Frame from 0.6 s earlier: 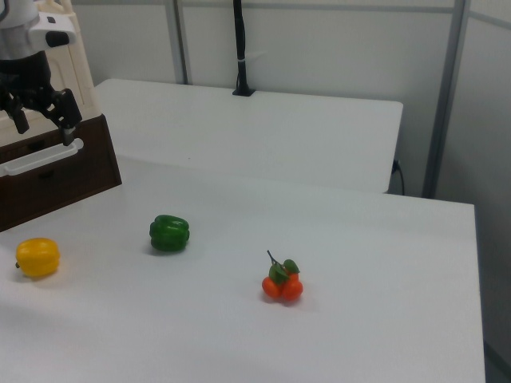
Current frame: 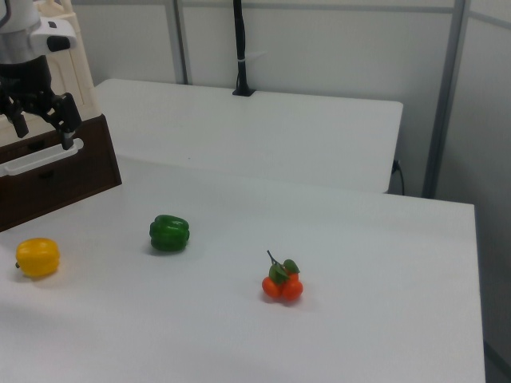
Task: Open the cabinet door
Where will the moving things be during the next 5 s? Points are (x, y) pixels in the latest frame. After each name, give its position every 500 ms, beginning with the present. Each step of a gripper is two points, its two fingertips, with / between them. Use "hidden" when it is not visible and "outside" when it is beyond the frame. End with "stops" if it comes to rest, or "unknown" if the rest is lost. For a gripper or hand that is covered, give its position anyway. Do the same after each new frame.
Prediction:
gripper: (68, 147)/(26, 137) (53, 143)/(7, 137) (18, 126)/outside outside outside outside outside outside outside outside outside

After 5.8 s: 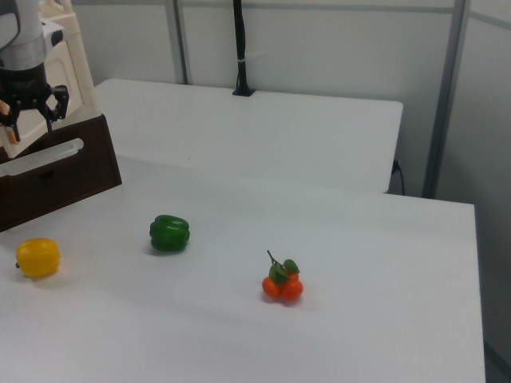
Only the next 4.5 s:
cream cabinet door with orange handle: (38, 97) (40, 98) (42, 98) (55, 98) (75, 96) (91, 93) (93, 93) stops
gripper: (49, 136)/(22, 139) (30, 119)/outside (36, 106)/outside (61, 110)/(14, 111) (100, 99)/(56, 102) (127, 90)/(86, 95) (145, 80)/(104, 86) (132, 78)/(88, 83) (92, 120)/(39, 116) (62, 130)/(19, 114)

